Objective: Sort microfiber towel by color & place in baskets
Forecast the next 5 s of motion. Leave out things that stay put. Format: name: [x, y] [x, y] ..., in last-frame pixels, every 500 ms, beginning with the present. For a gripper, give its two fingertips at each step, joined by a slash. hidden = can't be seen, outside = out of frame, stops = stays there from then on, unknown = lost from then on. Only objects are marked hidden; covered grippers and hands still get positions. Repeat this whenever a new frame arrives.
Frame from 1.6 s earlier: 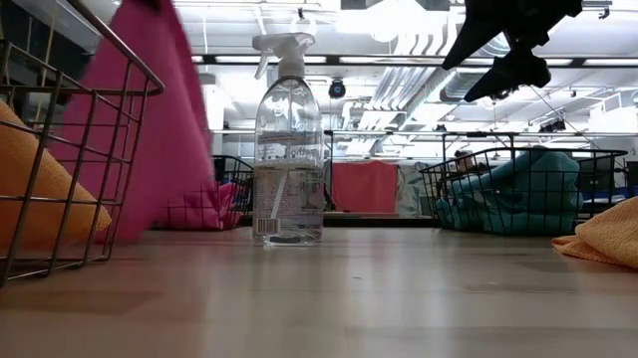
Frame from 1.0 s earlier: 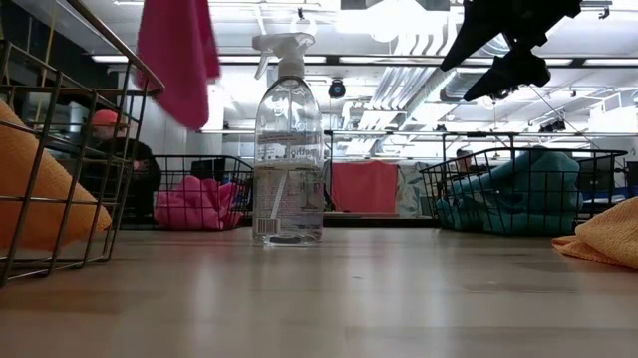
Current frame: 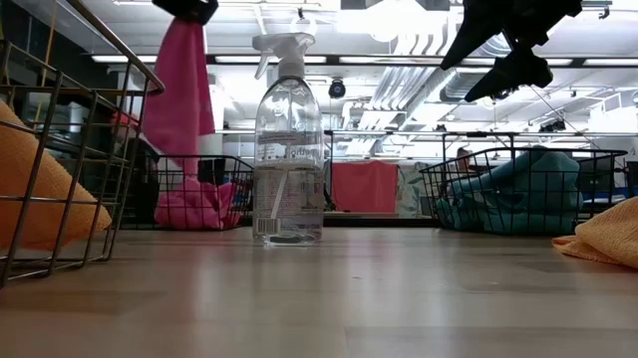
pink microfiber towel: [179, 99] [179, 127] [179, 155] [179, 178] [178, 184] [176, 190] stops
orange microfiber towel: [608, 236] [608, 236] [608, 236] [608, 236] [608, 236] [608, 236] [610, 236] [526, 184] [397, 104] hidden [18, 59]
robot's left gripper: [197, 14]/[197, 14] [193, 102]/[193, 102] [192, 104]/[193, 105] [193, 129]/[201, 129] [211, 77]/[225, 62] outside outside outside outside outside outside
robot's right gripper: [443, 71]/[466, 100] [443, 71]/[466, 100] [442, 73]/[466, 100] [440, 71]/[466, 99] [439, 70]/[468, 101] outside outside outside outside outside outside

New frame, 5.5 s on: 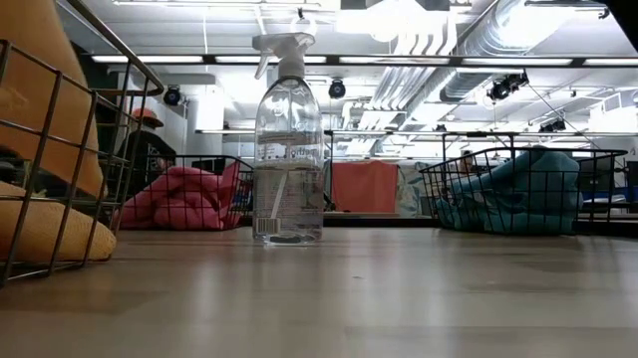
orange microfiber towel: [42, 104] [42, 152] [42, 181] stops
robot's left gripper: outside outside outside outside outside outside outside [195, 13]/[195, 13] [195, 14]/[195, 14] [190, 13]/[190, 13] [180, 60]/[180, 60]
robot's right gripper: outside outside outside outside/[472, 2] outside outside outside outside outside [502, 37]/[502, 37] [503, 81]/[503, 81]

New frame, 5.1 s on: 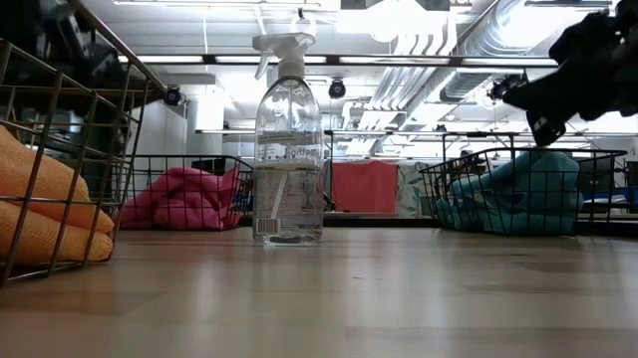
robot's left gripper: [176, 76]/[176, 76] [170, 74]/[170, 74] [170, 73]/[170, 73] [170, 73]/[170, 73] [166, 69]/[166, 69] [141, 49]/[141, 49] [147, 57]/[146, 57] stops
robot's right gripper: [503, 95]/[503, 95] [507, 113]/[507, 113] [512, 60]/[512, 60] [511, 67]/[511, 67] stops

